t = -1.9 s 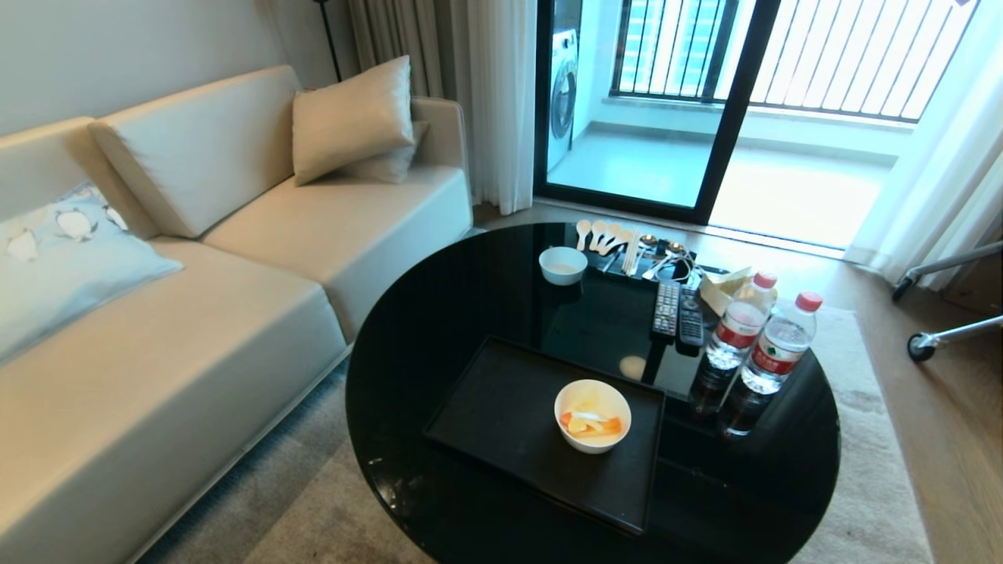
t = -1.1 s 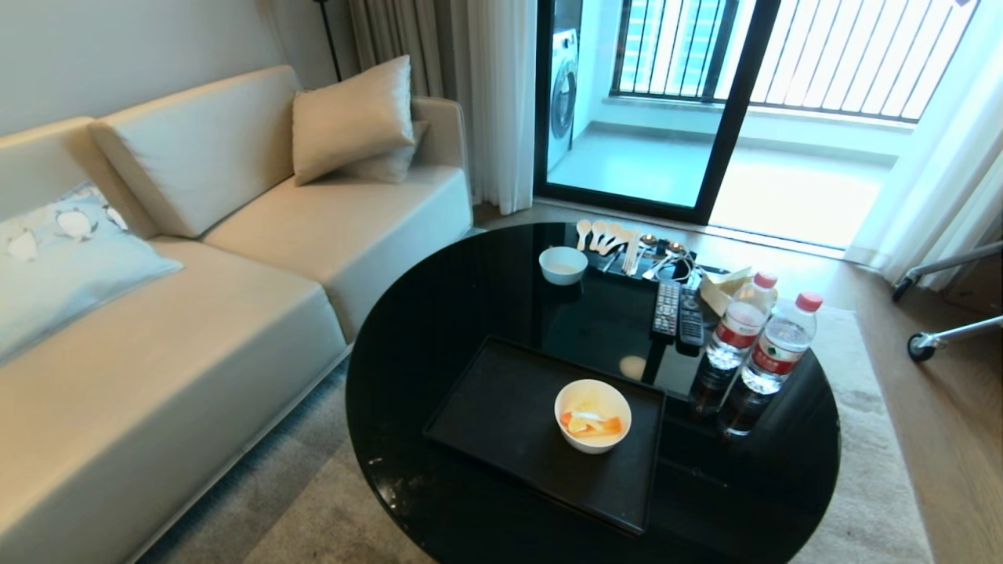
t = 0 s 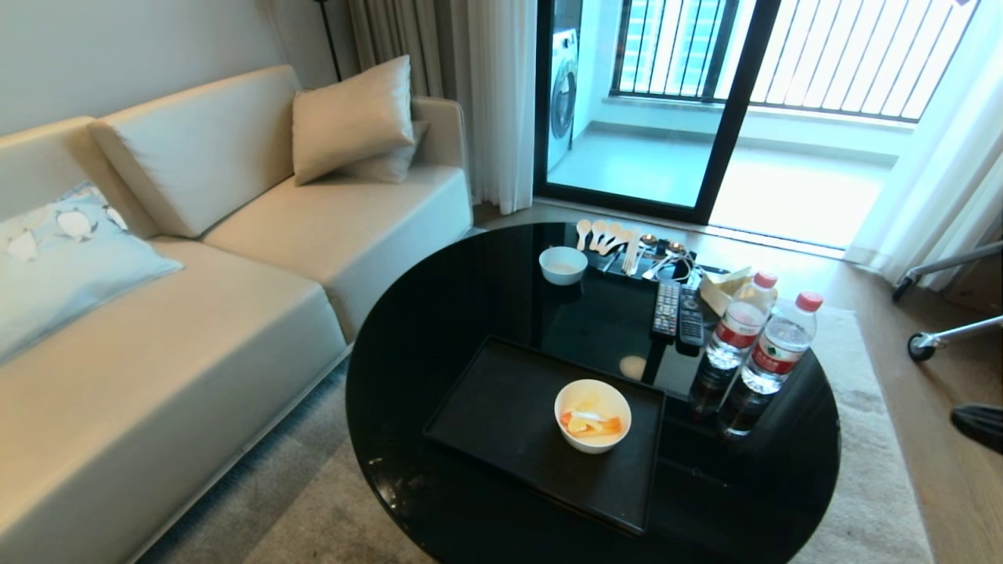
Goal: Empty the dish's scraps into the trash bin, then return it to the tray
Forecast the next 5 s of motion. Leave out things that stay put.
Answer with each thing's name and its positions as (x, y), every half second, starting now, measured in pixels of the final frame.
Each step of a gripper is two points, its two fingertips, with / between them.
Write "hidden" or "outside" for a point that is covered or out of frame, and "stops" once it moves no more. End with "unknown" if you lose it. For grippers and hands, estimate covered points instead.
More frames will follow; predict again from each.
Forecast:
robot's right gripper: (956, 417)/(957, 415) (767, 366)/(767, 364) (644, 380)/(645, 379) (613, 389)/(614, 389) (602, 409)/(635, 404) (610, 412)/(663, 407) (601, 406)/(658, 402) (607, 406)/(666, 403) (606, 411)/(665, 408) (623, 415)/(649, 413) (635, 414)/(637, 414)

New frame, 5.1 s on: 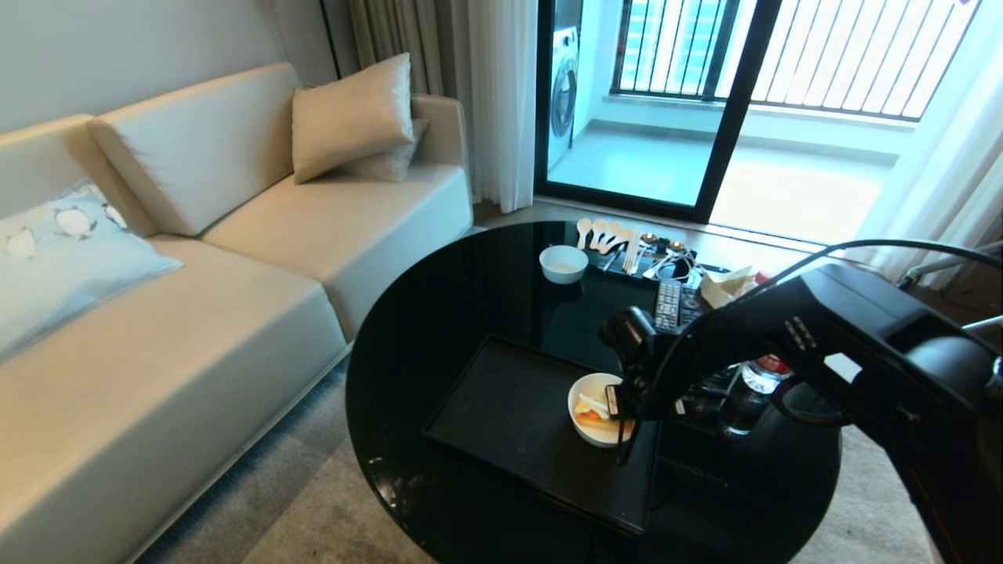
white bowl: (605, 410) (610, 407) (641, 399) (697, 395) (740, 412) (837, 475) (863, 506) (878, 527) (880, 533) (882, 539) (885, 542)
orange and yellow food scraps: (600, 414) (605, 410) (635, 403) (691, 401) (733, 417) (823, 484) (847, 515) (861, 535) (863, 539) stops
robot's right gripper: (635, 414)/(638, 414) (643, 407)/(645, 407) (677, 402)/(680, 403) (734, 404)/(737, 405) (783, 423)/(787, 424) (876, 491)/(880, 493) (922, 538)/(926, 540) (928, 548)/(931, 549) (930, 553)/(934, 554) (933, 561)/(937, 562) (931, 562)/outside

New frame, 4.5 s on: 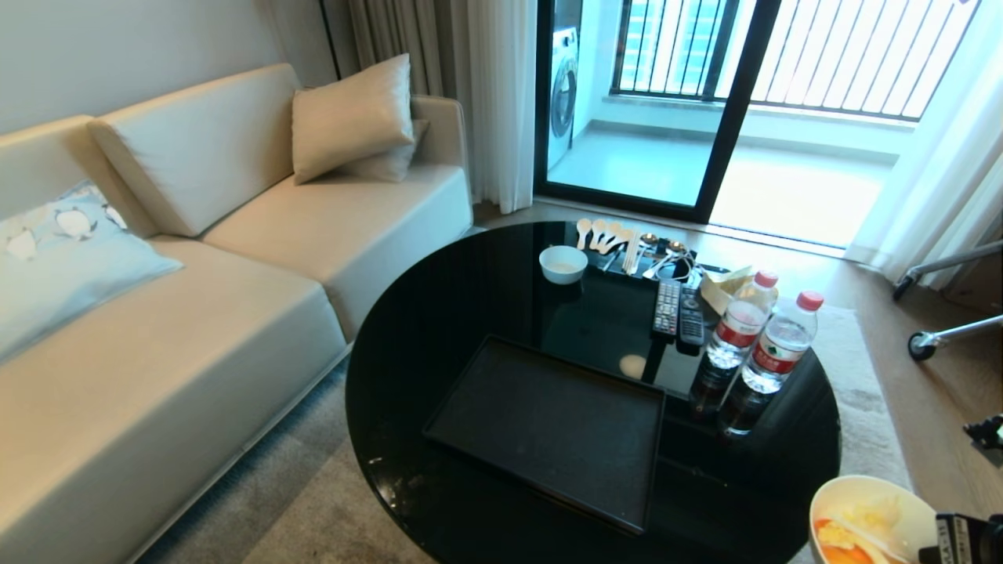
white bowl: (882, 539) (885, 542) (887, 545) (890, 548) (895, 559) stops
orange and yellow food scraps: (865, 542) (866, 544) (866, 546) (868, 548) (873, 558) (877, 562) (881, 562) (881, 562) (881, 562) hidden hidden
robot's right gripper: (934, 562)/(937, 562) (932, 562)/outside outside outside outside outside outside stops

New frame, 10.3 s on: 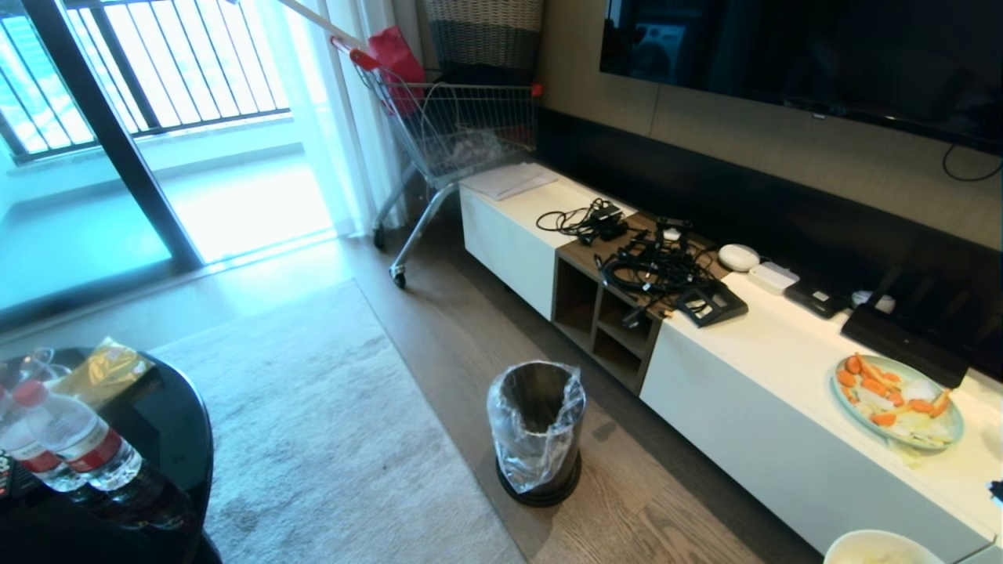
white bowl: (889, 562) (888, 562) (887, 562) (883, 561) (870, 535) (854, 499) (835, 453) (828, 436) (827, 433) (823, 417) (776, 335)
orange and yellow food scraps: hidden hidden hidden (869, 561) (854, 535) (837, 495) (817, 445) (811, 427) (810, 425) (806, 410) (758, 331)
robot's right gripper: outside outside outside outside (915, 546)/(918, 546) (892, 500)/(895, 500) (868, 446)/(871, 446) (861, 431)/(864, 431) (861, 427)/(864, 427) (861, 425)/(865, 425) (816, 334)/(819, 334)

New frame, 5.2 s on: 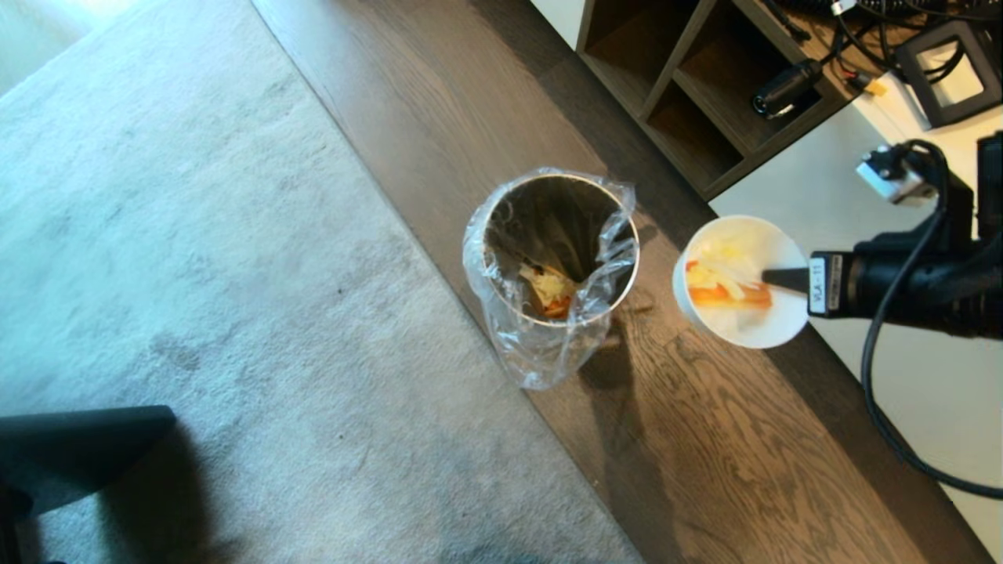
white bowl: (743, 282) (652, 220) (613, 186) (607, 152) (604, 147) (594, 150) (588, 149) (580, 150) (578, 114) (593, 87) (608, 50)
orange and yellow food scraps: (726, 280) (636, 222) (600, 185) (596, 150) (592, 146) (582, 155) (576, 163) (568, 169) (566, 138) (576, 110) (592, 74)
robot's right gripper: (773, 276)/(775, 276) (680, 205)/(683, 205) (644, 171)/(647, 170) (640, 111)/(643, 109) (648, 92)/(651, 89) (633, 101)/(636, 98) (632, 90)/(635, 87) (611, 99)/(615, 95) (621, 55)/(625, 51) (639, 20)/(643, 16) outside

